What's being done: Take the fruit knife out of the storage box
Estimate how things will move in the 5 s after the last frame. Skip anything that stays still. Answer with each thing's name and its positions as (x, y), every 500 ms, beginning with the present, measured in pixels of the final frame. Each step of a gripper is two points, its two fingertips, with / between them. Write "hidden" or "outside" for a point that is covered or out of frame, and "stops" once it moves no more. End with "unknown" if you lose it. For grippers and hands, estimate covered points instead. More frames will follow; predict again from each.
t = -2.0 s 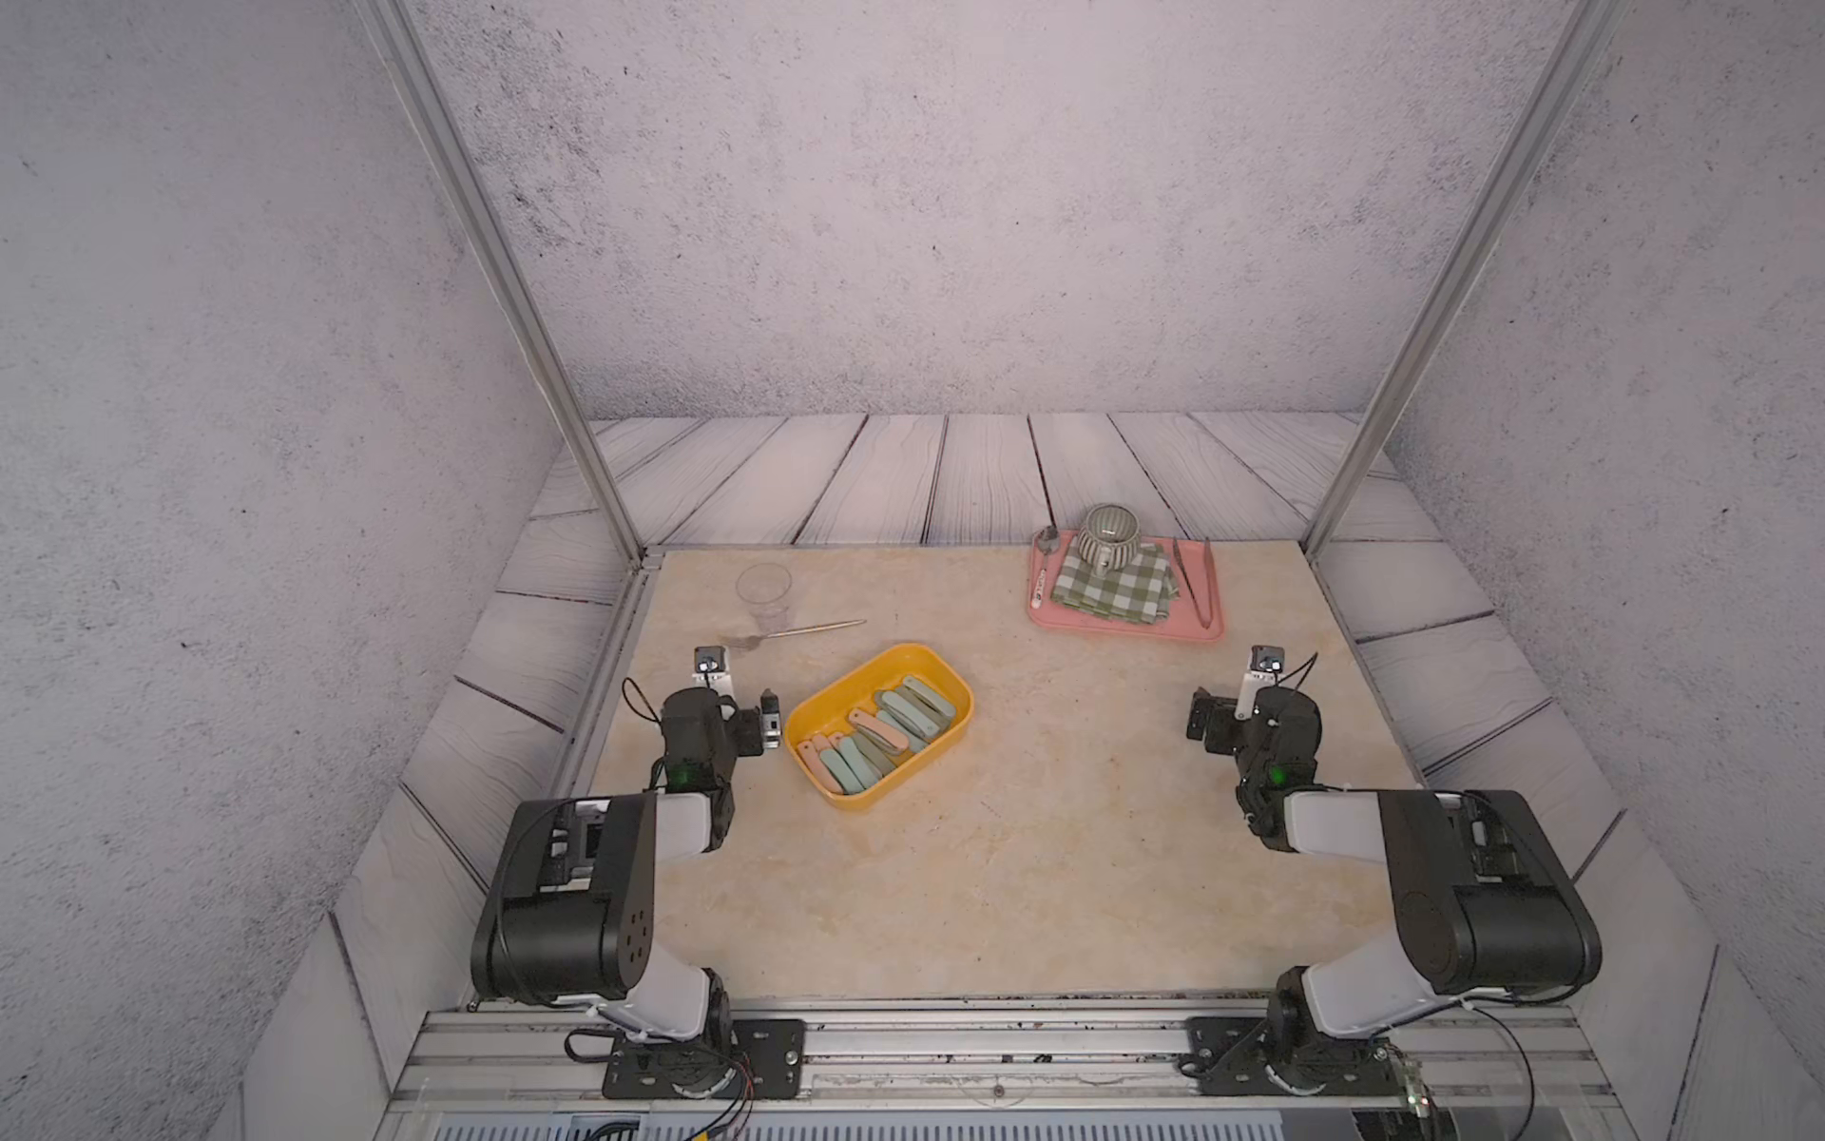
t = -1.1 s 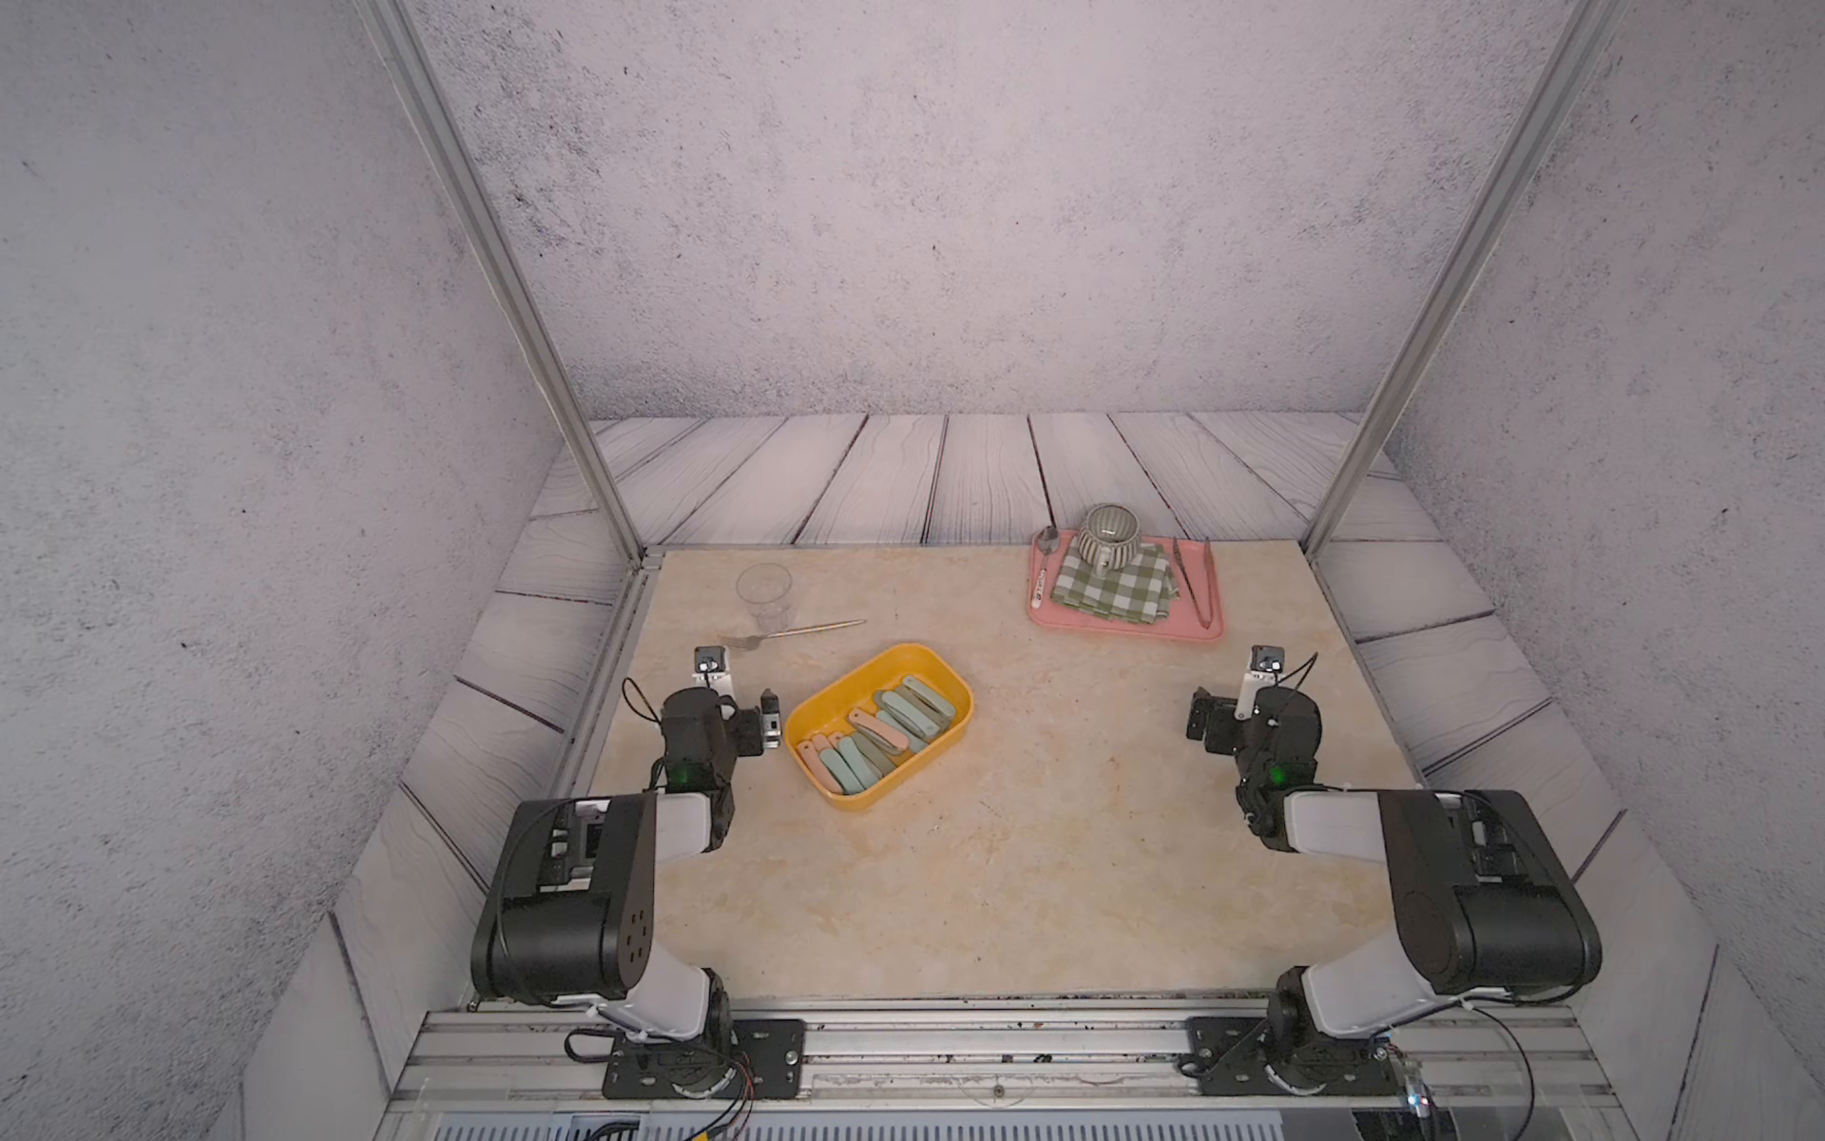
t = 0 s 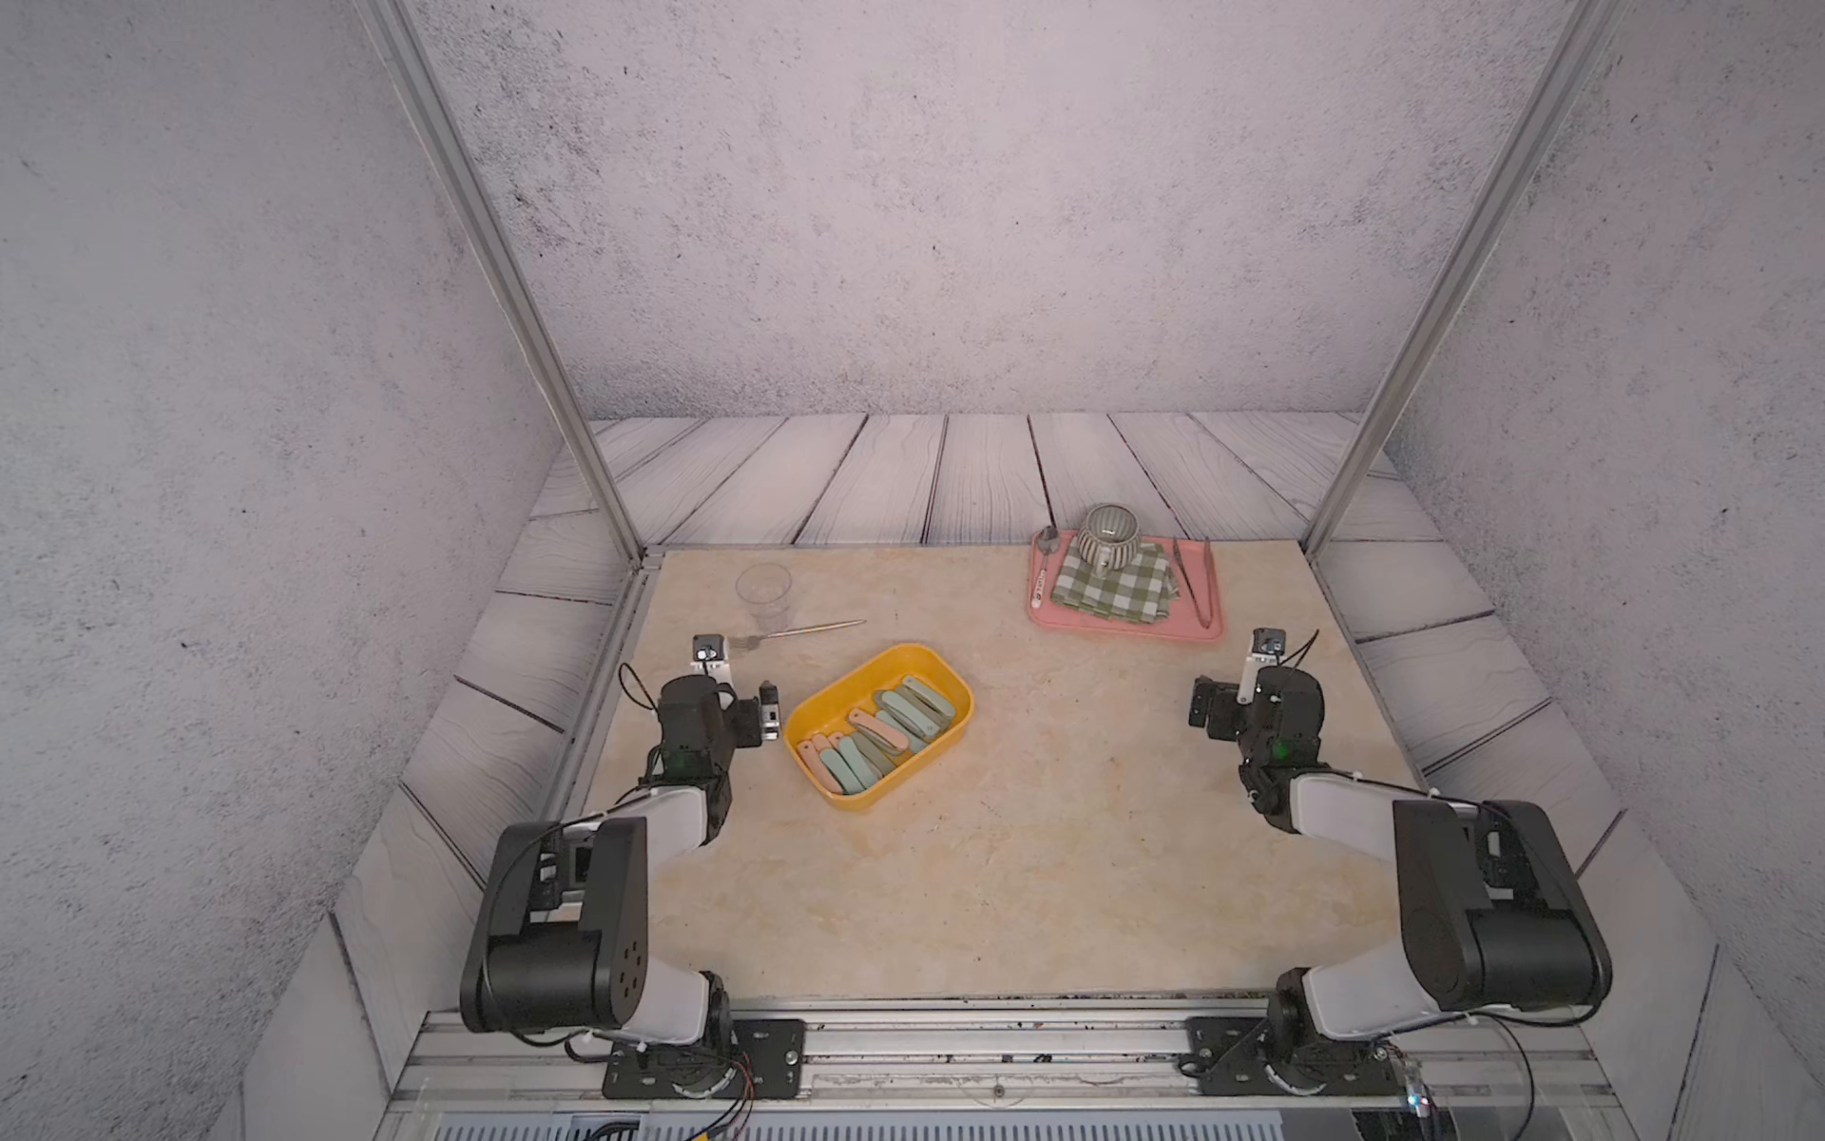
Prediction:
robot's left gripper: (696, 690)/(766, 686) (727, 629)/(799, 622) (801, 662)/(854, 634) (850, 695)/(873, 672) (863, 718)/(886, 695) (865, 739)/(890, 717) (873, 739)/(897, 721) (877, 743)/(893, 732) (864, 728)/(881, 719) (899, 694)/(919, 689) (980, 716)/(1001, 717)
robot's right gripper: (1203, 682)/(1277, 690) (1215, 632)/(1283, 664) (1144, 658)/(1210, 684) (1106, 672)/(1173, 691) (1094, 675)/(1162, 689) (1075, 684)/(1143, 693) (1069, 684)/(1137, 692) (1068, 683)/(1135, 691) (1063, 684)/(1131, 691) (1063, 673)/(1131, 680) (1106, 662)/(1181, 673)

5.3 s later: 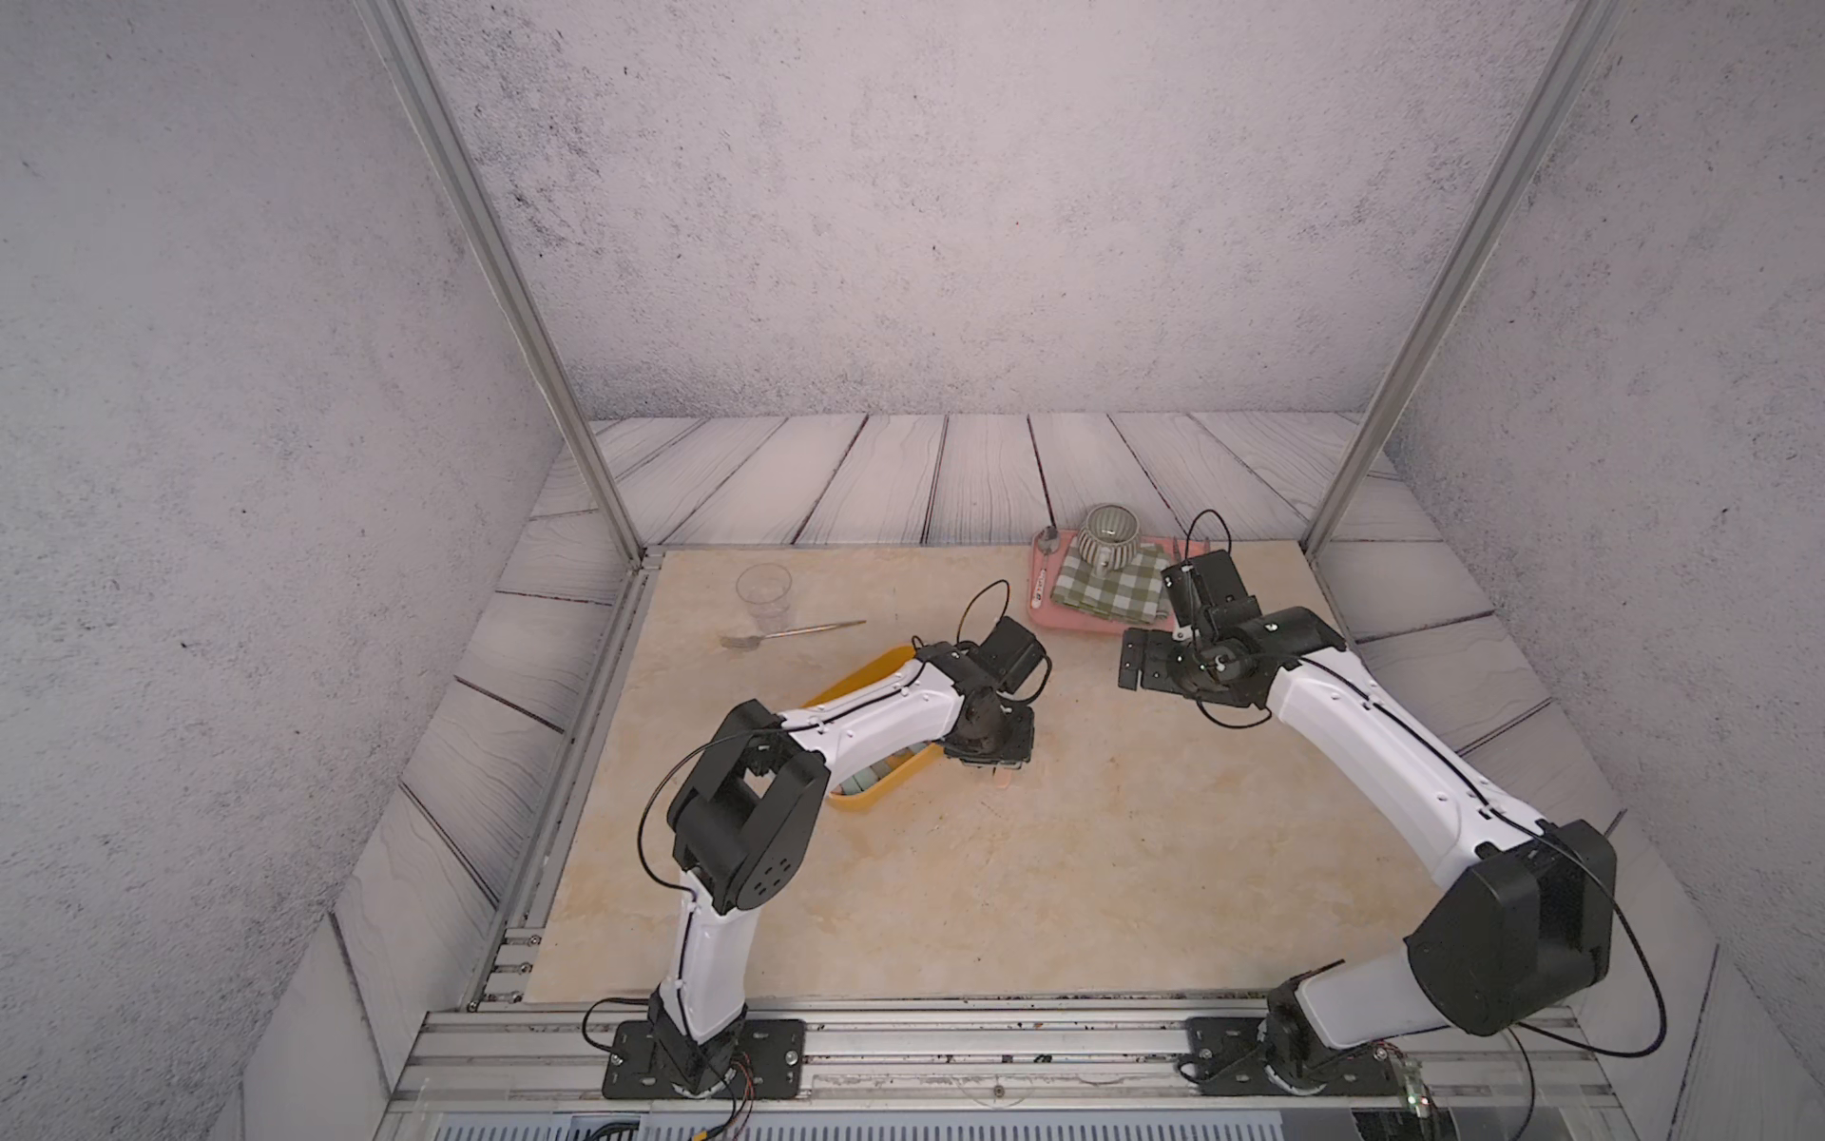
robot's left gripper: (998, 756)/(1018, 757) (990, 780)/(1010, 780) (984, 778)/(1017, 777) (943, 709)/(980, 705) (831, 664)/(873, 654) (797, 696)/(854, 684) (790, 709)/(847, 697) stops
robot's right gripper: (1127, 664)/(1205, 678) (1111, 674)/(1186, 687) (1101, 678)/(1174, 691) (1086, 653)/(1155, 665) (981, 666)/(1016, 663) (897, 691)/(928, 678) (892, 717)/(921, 701) (891, 718)/(915, 704) (897, 714)/(912, 705) stops

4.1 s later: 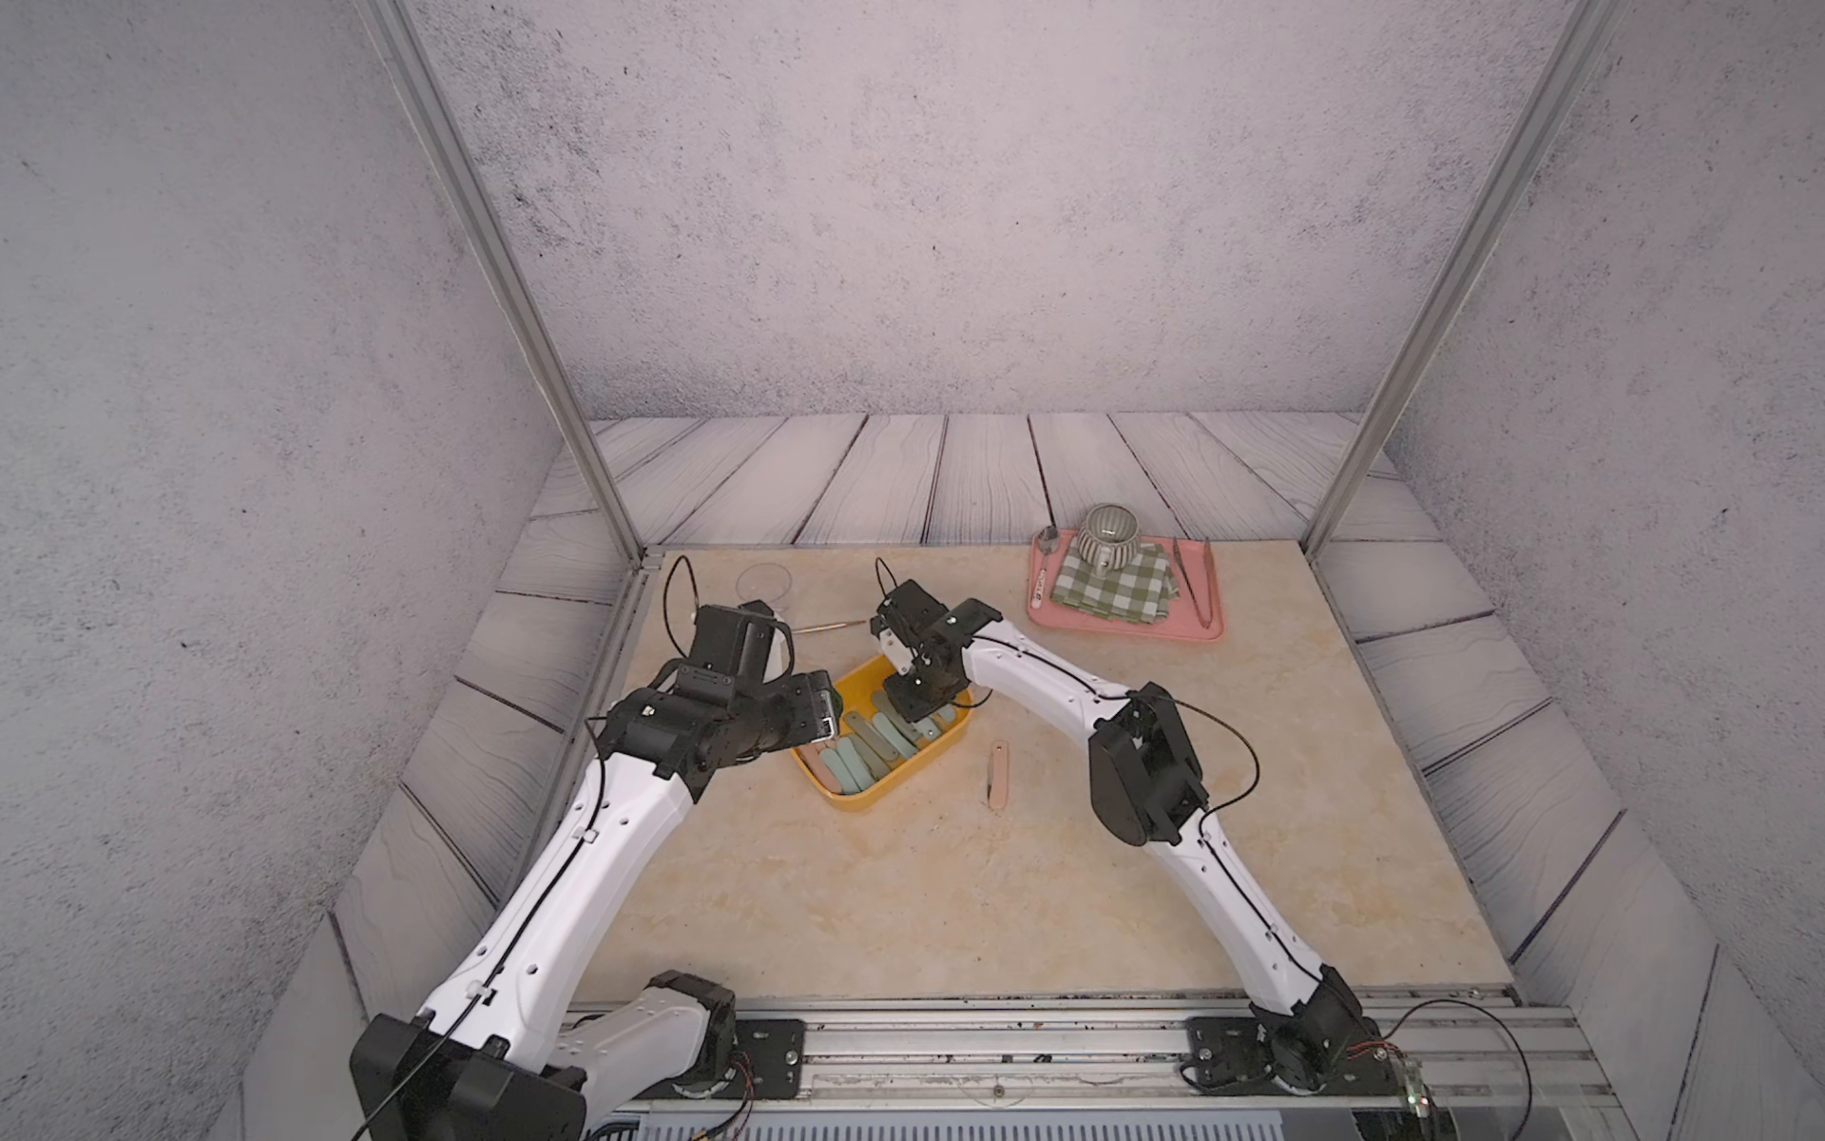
teal folding fruit knife: (910, 713) (914, 702) (918, 691) (937, 690) (977, 703) (1017, 717) (1039, 733) (1036, 754) (1032, 763) stops
robot's left gripper: (786, 718)/(840, 704) (787, 719)/(842, 705) (788, 720)/(842, 705) (789, 717)/(847, 701) (794, 713)/(855, 698) (795, 711)/(863, 694) (801, 713)/(868, 696) stops
robot's right gripper: (898, 714)/(911, 706) (902, 711)/(909, 706) (896, 694)/(904, 690) (914, 648)/(922, 645) (988, 686)/(997, 685) (1027, 716)/(1036, 717) (1023, 726)/(1031, 728) (1028, 754)/(1036, 756) stops

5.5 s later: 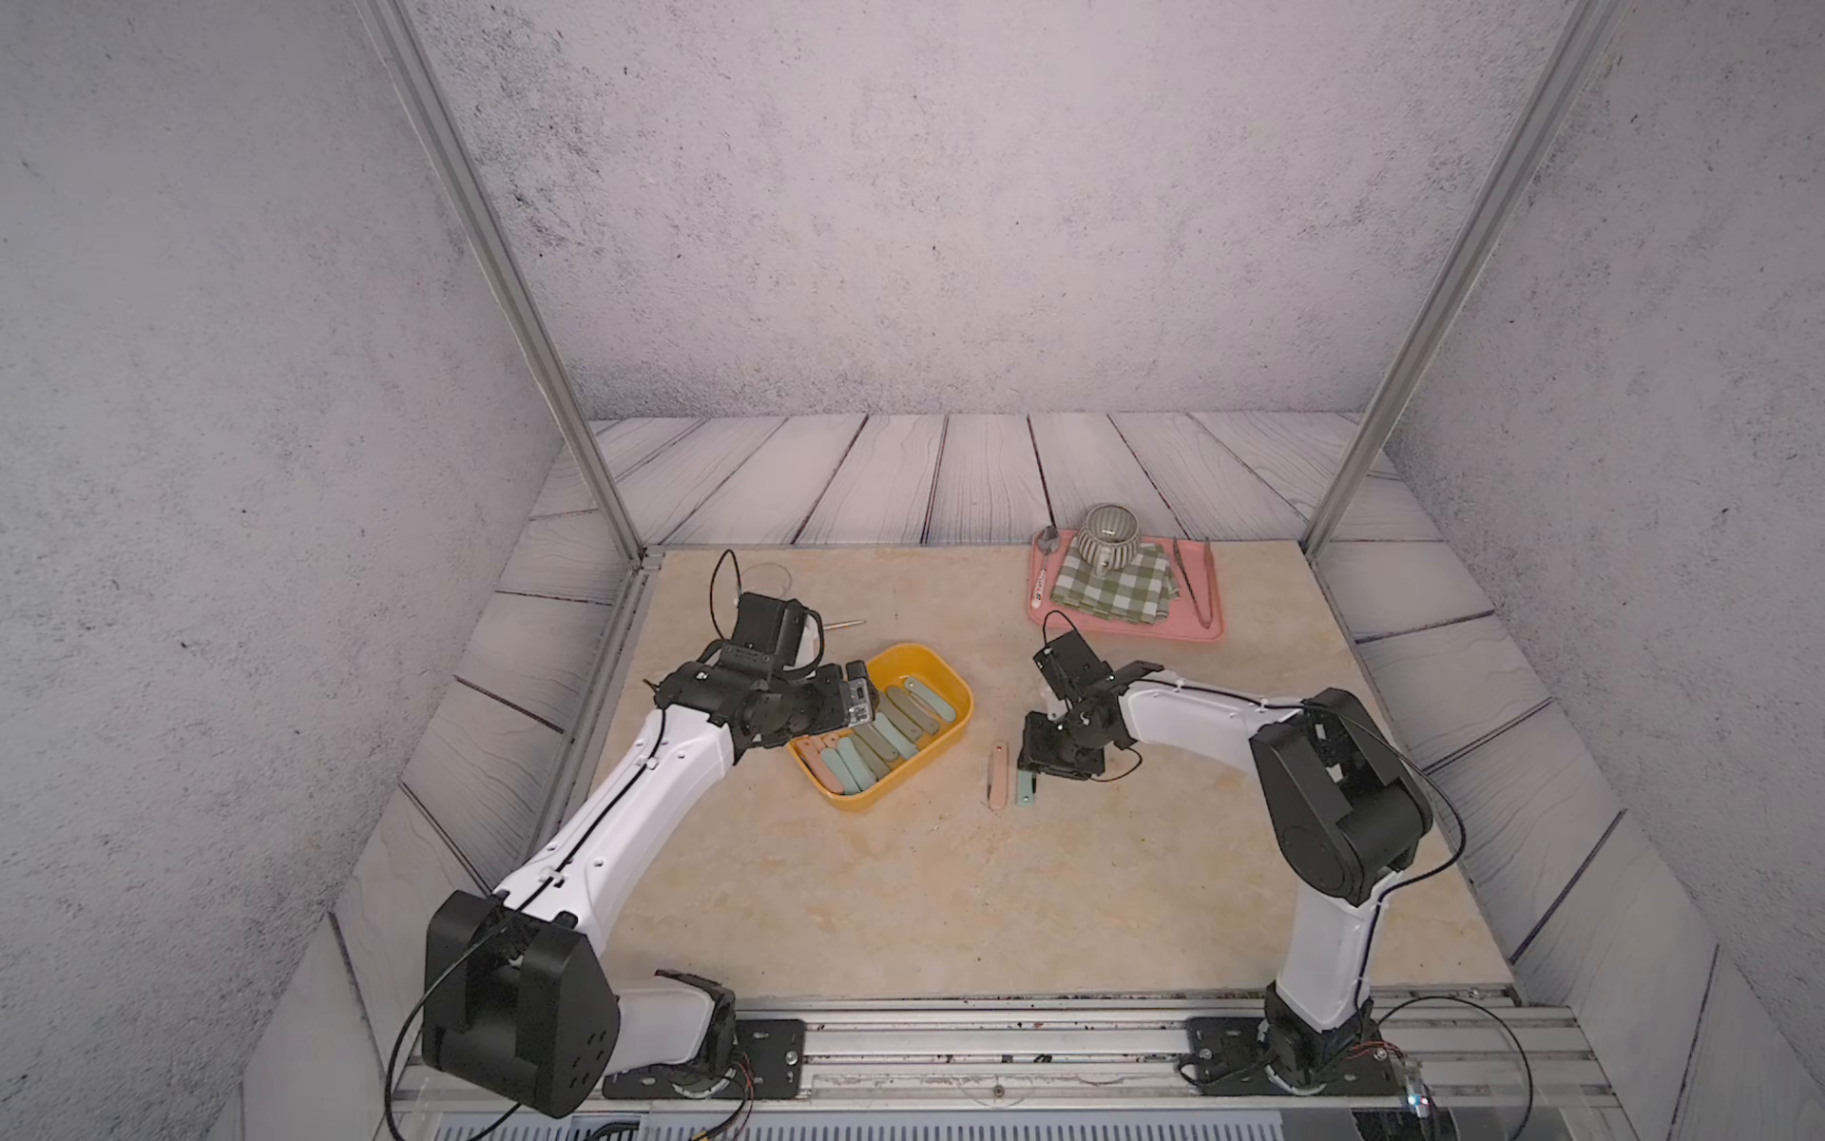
mint folding fruit knife: (856, 762) (856, 762) (856, 762) (856, 762) (856, 762) (856, 762) (859, 761) (868, 759) (877, 756) (894, 794) (912, 841)
robot's left gripper: (811, 716)/(877, 698) (817, 723)/(887, 708) (842, 734)/(893, 720) (847, 756)/(881, 743) (847, 768)/(880, 755) (852, 763)/(866, 758) (853, 758)/(861, 756) (855, 715)/(863, 713) (887, 725)/(896, 724) (899, 824)/(908, 823) (915, 861)/(923, 860)
robot's right gripper: (1020, 764)/(1049, 769) (1010, 725)/(1071, 730) (1011, 713)/(1079, 714) (1014, 714)/(1082, 714) (1015, 714)/(1082, 714) (1014, 715)/(1081, 715) (1012, 713)/(1078, 714) (1006, 698)/(1072, 699) (1009, 688)/(1076, 691) (1016, 689)/(1082, 699) (1016, 703)/(1081, 714)

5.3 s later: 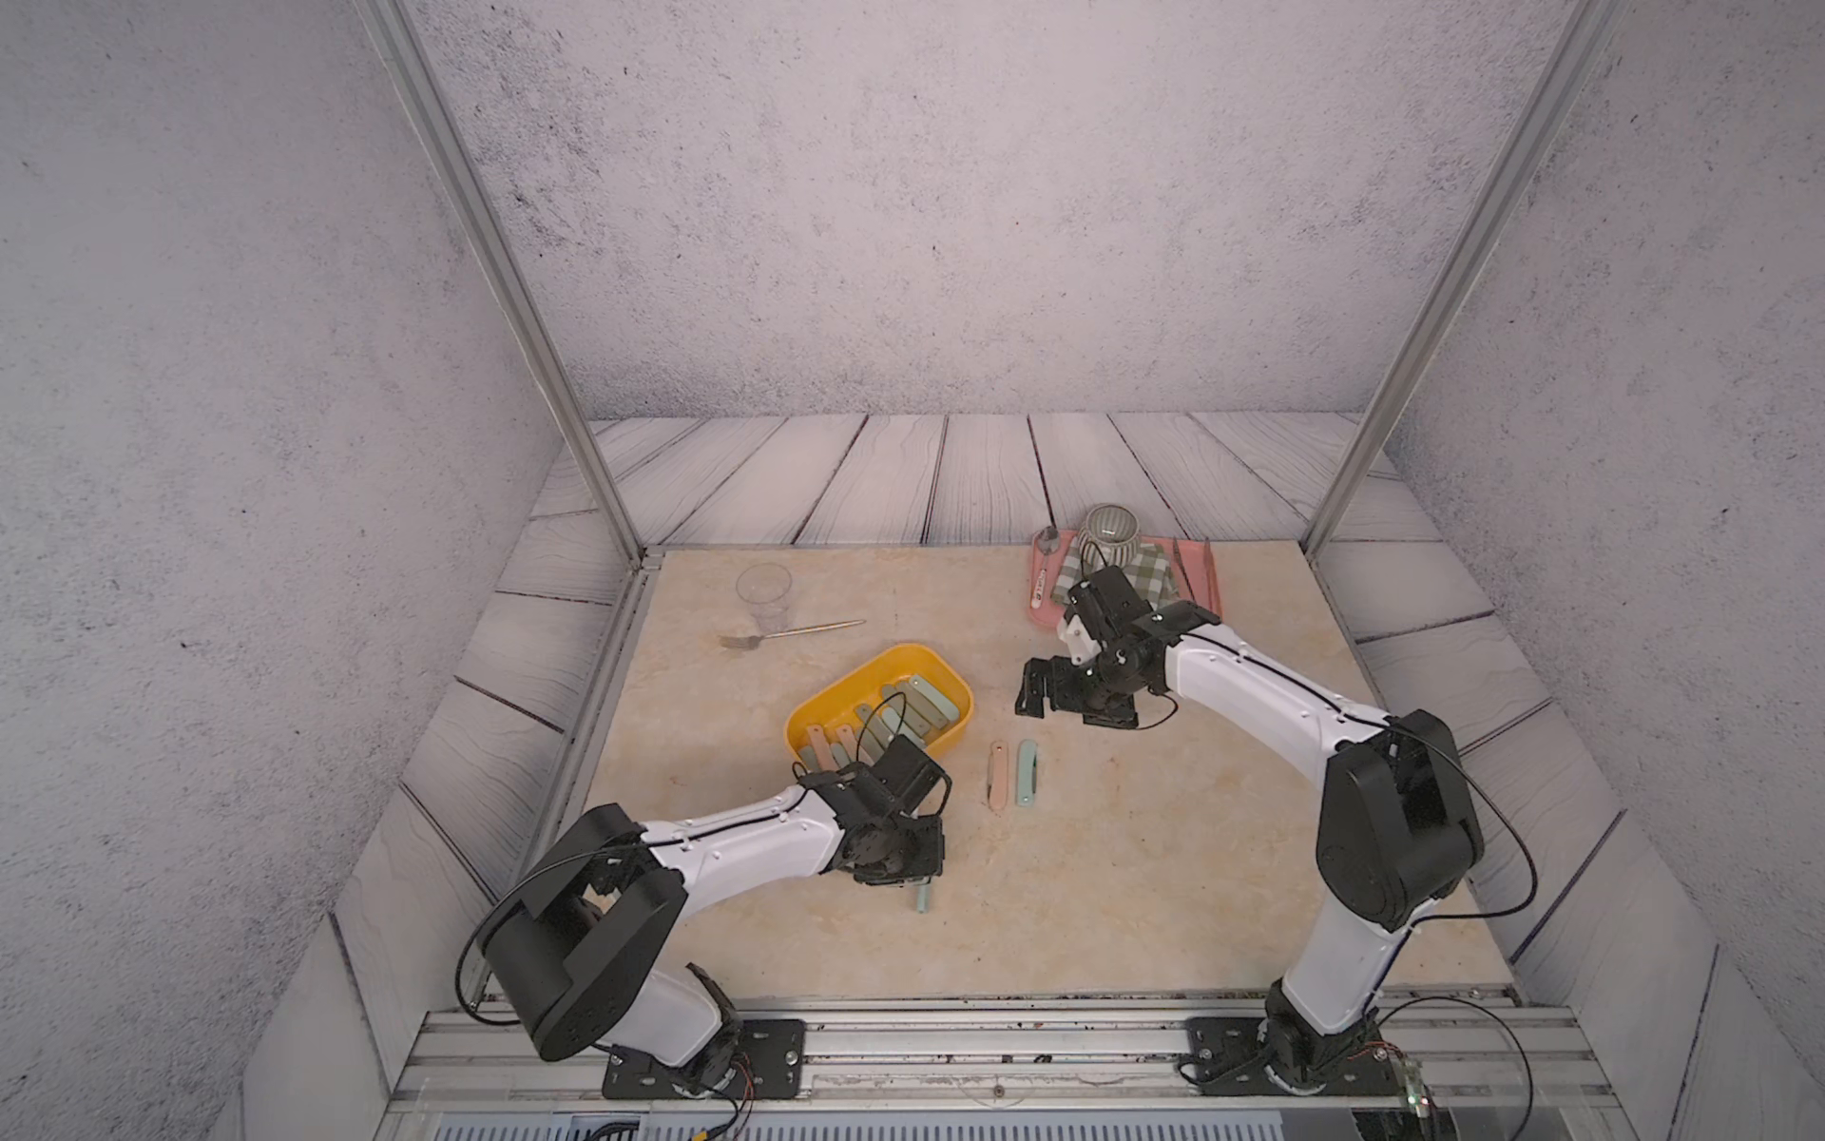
robot's left gripper: (927, 870)/(936, 869) (931, 870)/(947, 868) (913, 871)/(945, 868) (889, 776)/(938, 774) (799, 742)/(881, 730) (759, 737)/(845, 723) (744, 744)/(830, 729) (742, 747)/(828, 731) stops
robot's right gripper: (1018, 708)/(1083, 719) (1017, 705)/(1081, 717) (1017, 705)/(1081, 717) (995, 692)/(1058, 695) (937, 700)/(988, 687) (880, 729)/(908, 714) (869, 739)/(892, 725) (862, 731)/(884, 715) (846, 734)/(869, 715) stops

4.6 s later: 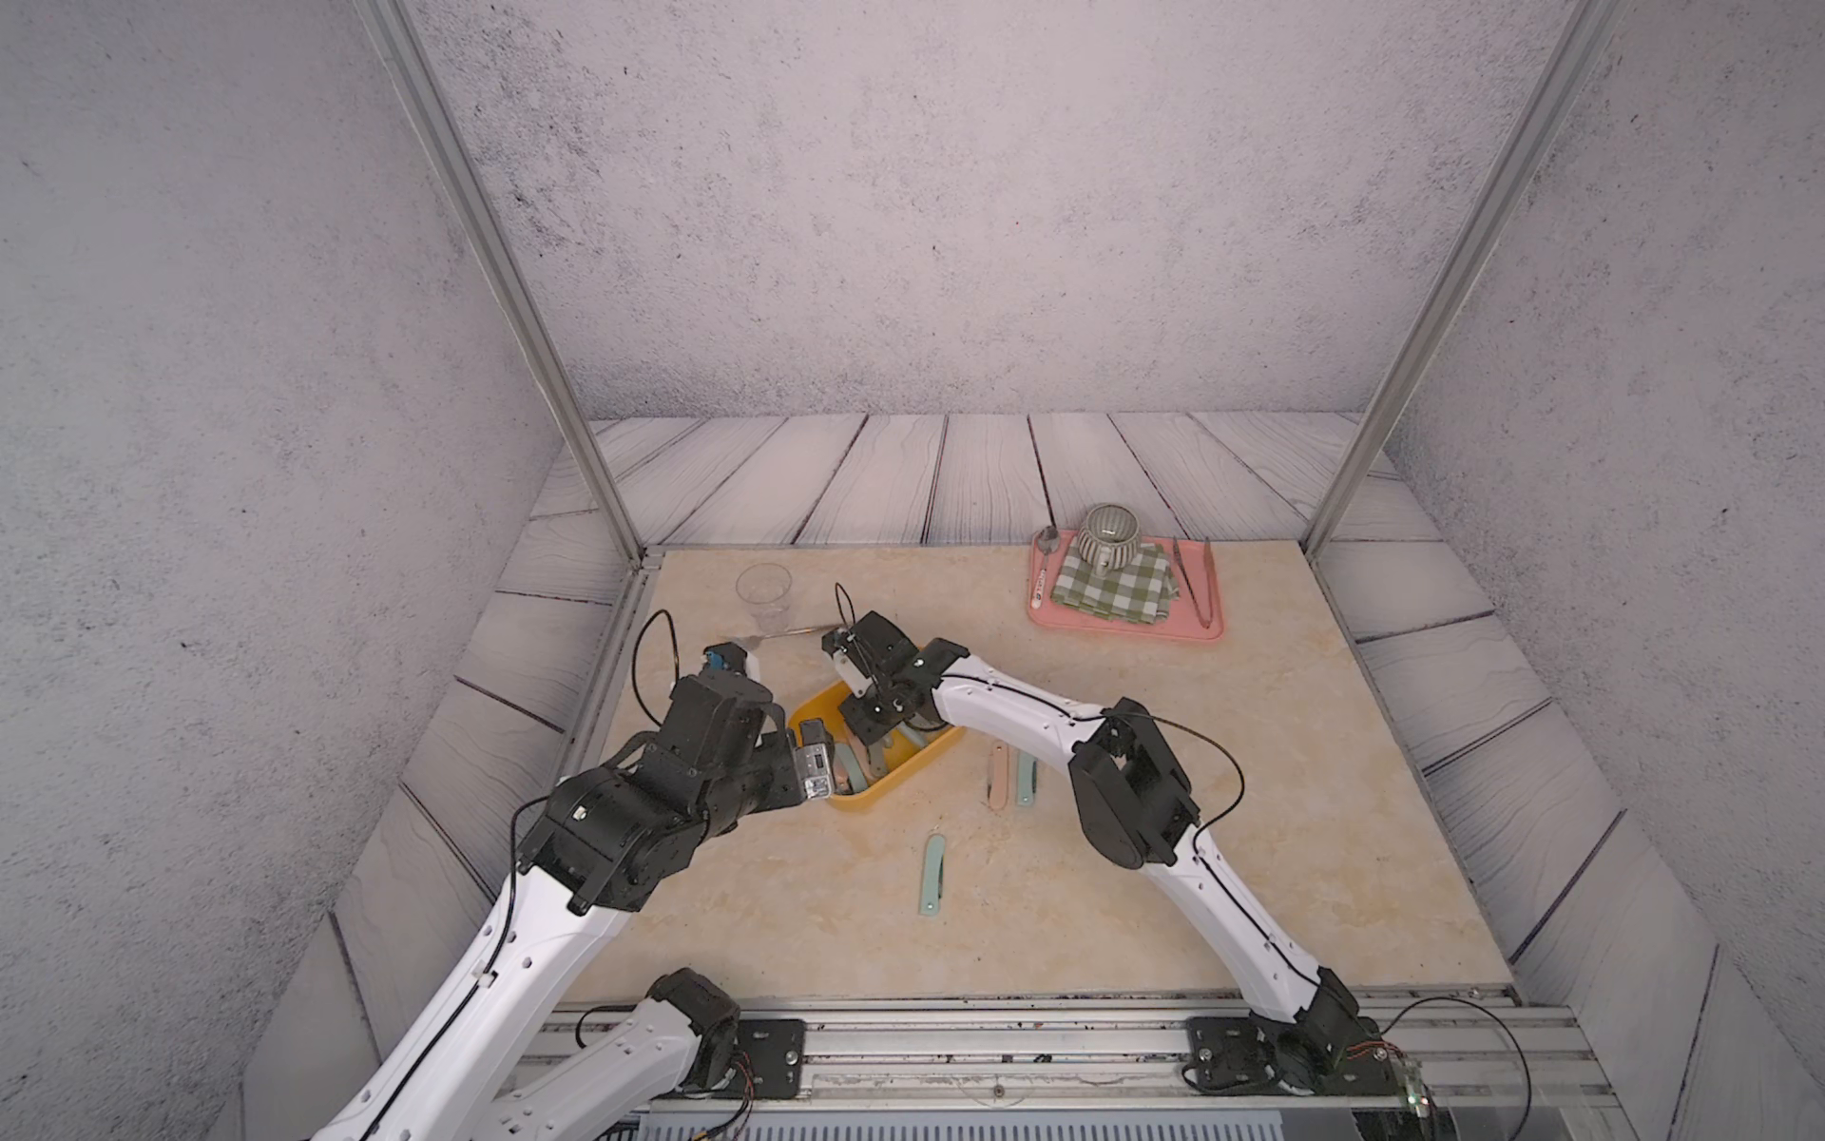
olive folding fruit knife: (875, 742) (875, 734) (879, 723) (914, 716) (994, 777) (998, 839) (981, 869) stops
robot's left gripper: (746, 760)/(830, 744) (752, 757)/(836, 741) (755, 757)/(839, 741) (760, 749)/(844, 735) (777, 739)/(859, 727) (793, 737)/(874, 726) (803, 746)/(881, 737) stops
robot's right gripper: (851, 723)/(862, 714) (856, 725)/(863, 720) (851, 704)/(858, 698) (885, 687)/(893, 683) (976, 780)/(985, 778) (975, 839)/(985, 838) (966, 862)/(975, 861) (965, 864)/(989, 864) stops

